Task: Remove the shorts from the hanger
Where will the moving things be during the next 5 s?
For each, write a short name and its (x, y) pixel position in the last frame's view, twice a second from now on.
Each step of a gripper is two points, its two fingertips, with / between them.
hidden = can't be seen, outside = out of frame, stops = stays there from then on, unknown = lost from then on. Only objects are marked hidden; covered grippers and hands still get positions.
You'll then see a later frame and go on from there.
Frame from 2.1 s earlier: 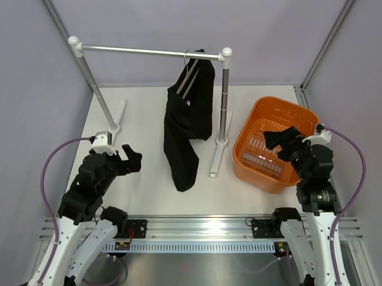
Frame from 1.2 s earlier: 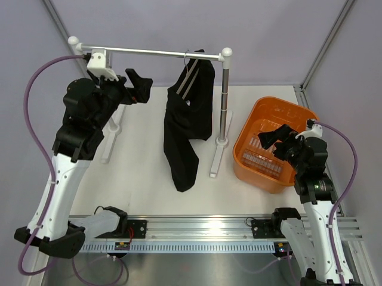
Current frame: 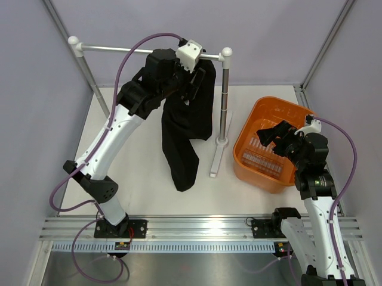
black shorts: (187, 120) (187, 120) (185, 116) (177, 119) (172, 140) (167, 162) (167, 170) (165, 171) (165, 171) (162, 176) (158, 186)
grey hanger: (187, 81) (188, 82) (186, 79) (176, 83) (172, 111) (167, 138) (168, 152) (165, 154) (163, 152) (158, 144) (153, 131)
robot's left gripper: (180, 73)/(198, 85) (186, 75)/(192, 79) (188, 74)/(188, 74) (179, 76)/(179, 76) (179, 105)/(179, 105) (173, 134)/(173, 134) (175, 144)/(175, 144) (170, 147)/(171, 147) (169, 156)/(170, 156) (160, 146)/(160, 147) (154, 128)/(154, 128)
robot's right gripper: (259, 131)/(274, 139) (259, 131)/(274, 139) (258, 131)/(274, 139) (258, 131)/(274, 139) (249, 132)/(265, 137) (209, 132)/(228, 130) (188, 133)/(208, 131) (199, 129)/(201, 129) (215, 119)/(215, 119) (207, 136)/(207, 136) (172, 163)/(172, 163)

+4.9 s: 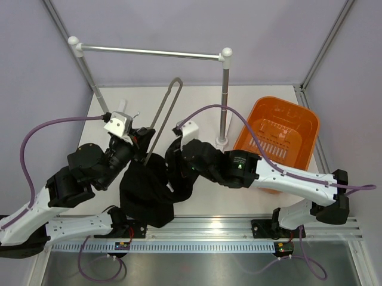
black shorts: (157, 185) (161, 189) (160, 188) (159, 189) (160, 198) (170, 216) (224, 157) (310, 103) (286, 121) (264, 118) (267, 142)
grey hanger: (153, 131) (153, 129) (143, 113) (135, 102) (130, 93) (132, 74) (129, 89) (130, 115) (133, 119) (135, 122) (142, 126)
white and silver clothes rack: (150, 107) (150, 107) (151, 104) (154, 98) stops
robot's left gripper: (154, 129)/(154, 129) (155, 119)/(155, 119) (143, 100)/(143, 100) (138, 88)/(139, 88) (126, 88)/(127, 88) (132, 76)/(132, 76) (127, 92)/(127, 92) (130, 113)/(131, 113) (134, 116)/(134, 116) (135, 117)/(135, 117) (144, 123)/(144, 123)
robot's right gripper: (176, 160)/(176, 160) (161, 187)/(161, 186) (159, 207)/(159, 207) (165, 216)/(165, 216) (168, 218)/(168, 218) (173, 205)/(173, 205) (247, 92)/(248, 92) (371, 47)/(371, 47) (303, 45)/(303, 45) (302, 83)/(303, 83) (274, 108)/(297, 119)

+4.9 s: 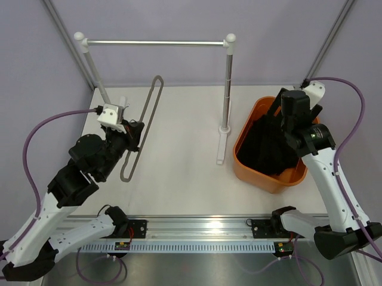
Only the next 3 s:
grey hanger: (141, 129) (149, 109) (156, 84) (158, 76) (161, 70) (163, 72) (160, 73)
robot's left gripper: (143, 123)/(143, 123) (153, 100)/(153, 100) (161, 71)/(161, 71) (160, 63)/(160, 63) (164, 61)/(164, 61) (167, 63)/(167, 63) (159, 62)/(167, 62)
robot's right gripper: (276, 108)/(297, 118) (272, 107)/(295, 118) (264, 109)/(287, 118) (260, 108)/(282, 116) (258, 107)/(280, 115) stops

